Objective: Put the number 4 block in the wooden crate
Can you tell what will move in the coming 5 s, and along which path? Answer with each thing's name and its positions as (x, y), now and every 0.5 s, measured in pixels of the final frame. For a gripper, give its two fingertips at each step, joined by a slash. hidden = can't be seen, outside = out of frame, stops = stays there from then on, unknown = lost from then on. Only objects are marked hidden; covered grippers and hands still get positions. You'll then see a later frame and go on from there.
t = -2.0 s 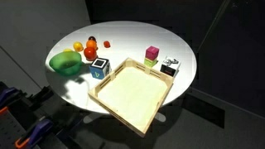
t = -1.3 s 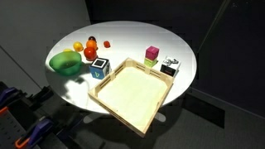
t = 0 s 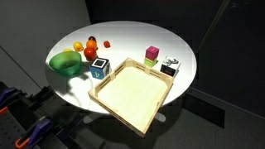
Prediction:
gripper: outside outside (68, 2)/outside (86, 12)/(69, 10) (96, 22)/(78, 18) (96, 24)/(78, 20) (97, 28)/(79, 23) (101, 39)/(85, 35) (107, 49)/(92, 44) (108, 54)/(94, 50) (109, 59)/(94, 56)

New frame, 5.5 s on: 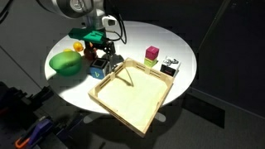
blue number 4 block: (100, 69) (100, 69) (100, 68) (97, 60) (99, 53) (107, 55) (116, 63) (120, 75) (123, 85) (123, 88) (125, 88)
gripper: (109, 61)/(95, 57) (108, 63)/(97, 61) (104, 61)/(101, 60) (102, 54)/(100, 53) (104, 47)/(102, 46) (112, 48)/(109, 47) (122, 56)/(119, 55) (127, 68)/(124, 66) (128, 77)/(125, 75) (128, 81)/(125, 80) (133, 82)/(122, 76)

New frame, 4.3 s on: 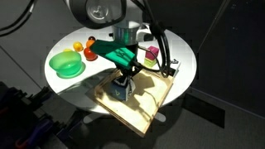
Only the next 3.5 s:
gripper: (128, 80)/(125, 79) (131, 83)/(123, 78) (134, 78)/(118, 70) (128, 65)/(111, 57) (114, 51)/(99, 44) (100, 42)/(85, 35) (88, 38)/(73, 32) (85, 36)/(69, 31)

